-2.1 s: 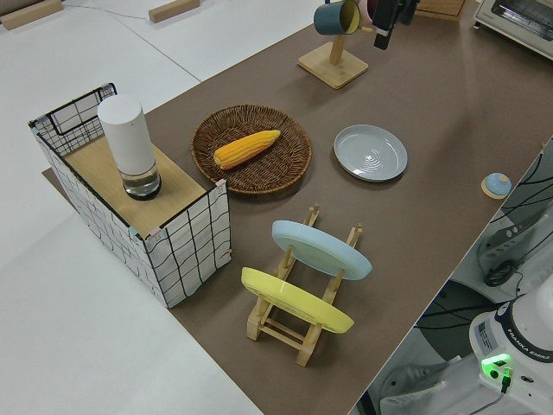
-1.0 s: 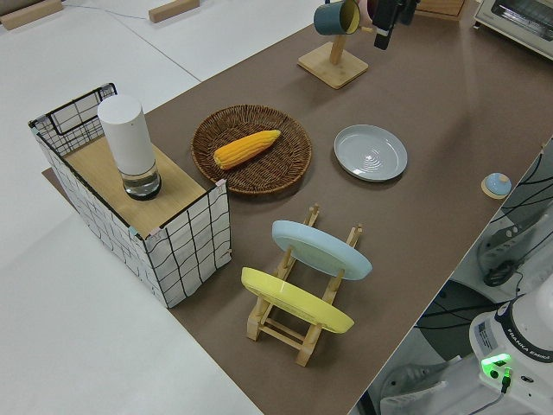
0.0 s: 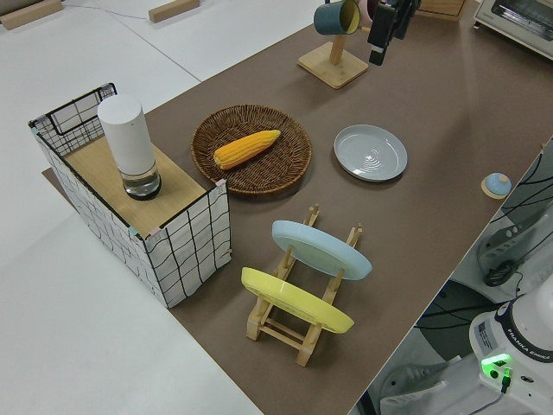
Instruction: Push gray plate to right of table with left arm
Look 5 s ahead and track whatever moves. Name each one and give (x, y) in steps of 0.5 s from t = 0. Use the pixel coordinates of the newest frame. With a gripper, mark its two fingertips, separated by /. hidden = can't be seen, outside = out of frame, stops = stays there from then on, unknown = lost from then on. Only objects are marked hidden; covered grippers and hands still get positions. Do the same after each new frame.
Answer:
gray plate: (371, 153) (371, 153) (371, 153) (371, 153) (371, 153) (371, 153) (371, 153) (371, 153) (371, 152) (373, 150) (382, 142)
black robot gripper: (375, 63)/(398, 37) (366, 95)/(388, 69) (356, 126)/(377, 101) (354, 151)/(374, 127) (349, 171)/(369, 148) (349, 178)/(366, 158) (350, 180)/(364, 164) (352, 182)/(362, 170) (354, 179)/(360, 171) (357, 175)/(360, 170) (367, 165)/(370, 161)

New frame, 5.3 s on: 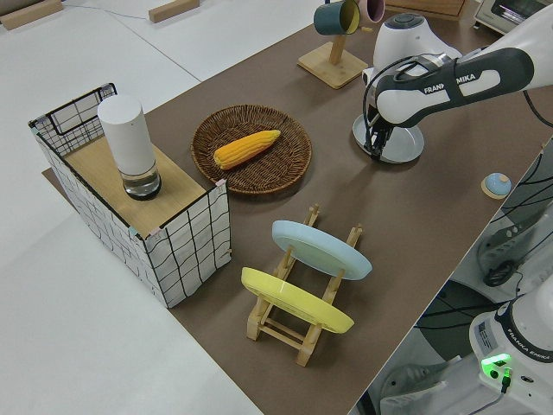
gray plate: (388, 137) (398, 129) (408, 122) (418, 116) (430, 109) (442, 102) (447, 99) (452, 96) (456, 93) stops
black robot gripper: (374, 159)/(377, 155) (385, 151)/(388, 147) (397, 144)/(399, 139) (407, 139)/(410, 134) (420, 131)/(423, 127) (433, 123)/(436, 120) (438, 122)/(443, 114) (442, 120)/(451, 109) (446, 119)/(458, 104) (445, 114)/(459, 97) (431, 111)/(446, 92)

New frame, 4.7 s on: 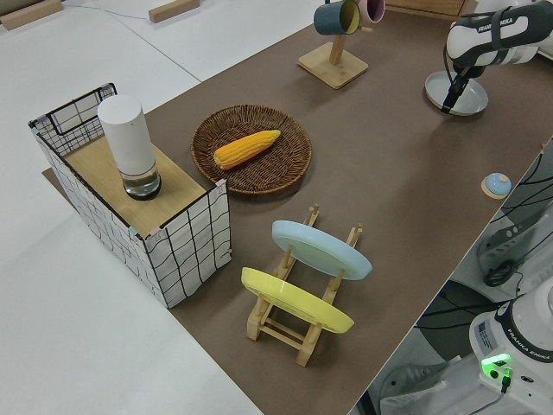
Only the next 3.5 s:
black robot gripper: (445, 112)/(459, 94) (424, 110)/(439, 91) (387, 115)/(406, 95) (356, 120)/(377, 100) (351, 117)/(373, 97) (357, 95)/(380, 74) (362, 73)/(387, 52) (366, 59)/(391, 36)

